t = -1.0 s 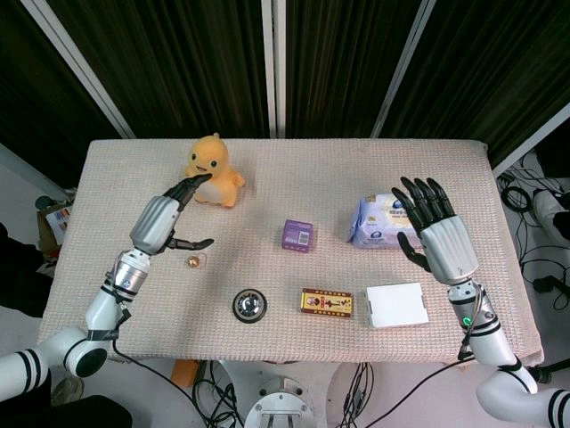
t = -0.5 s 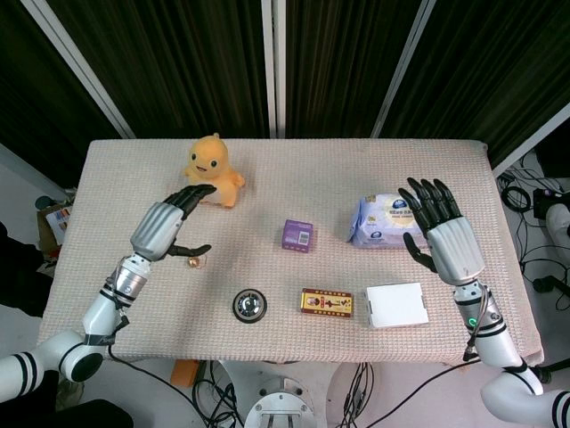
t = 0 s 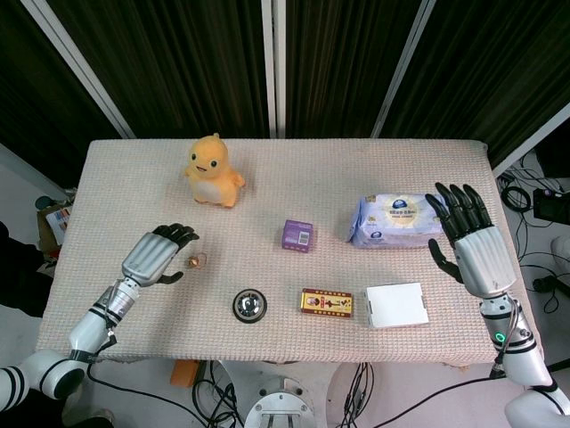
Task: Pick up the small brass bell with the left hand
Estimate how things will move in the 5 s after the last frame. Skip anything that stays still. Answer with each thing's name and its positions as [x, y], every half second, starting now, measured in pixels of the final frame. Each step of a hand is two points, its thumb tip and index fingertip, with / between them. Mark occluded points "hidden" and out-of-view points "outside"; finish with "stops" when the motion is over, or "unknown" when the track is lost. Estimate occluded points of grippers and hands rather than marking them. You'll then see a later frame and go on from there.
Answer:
small brass bell: [194, 261] [194, 261] [194, 261] [194, 261] [195, 261] [196, 261] [196, 261] [192, 243] [176, 231] [178, 241] [176, 251]
left hand: [183, 274]/[199, 237] [182, 274]/[194, 249] [188, 269]/[196, 252] [190, 265]/[193, 256] [191, 263]/[192, 257] [191, 262]/[192, 258] [191, 262]/[192, 258] [187, 242]/[187, 238] [170, 229]/[172, 224] [175, 239]/[176, 235] [173, 249]/[174, 245]
right hand: [432, 240]/[427, 194] [451, 260]/[451, 214] [468, 267]/[473, 221] [471, 267]/[476, 221] [473, 267]/[477, 220] [473, 267]/[477, 220] [474, 266]/[478, 220] [477, 265]/[483, 219] stops

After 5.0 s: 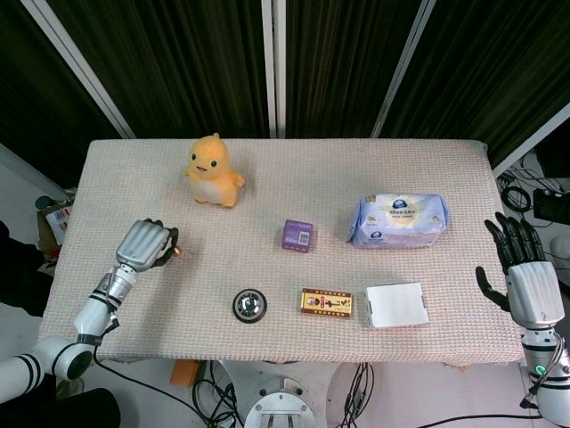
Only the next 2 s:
left hand: [173, 249]/[174, 245] [172, 254]/[173, 250] [171, 258]/[178, 242] [147, 270]/[151, 230] [114, 283]/[102, 234]
right hand: [479, 267]/[485, 220] [479, 266]/[485, 219] [480, 265]/[487, 219] [499, 277]/[508, 230] [525, 295]/[536, 246]

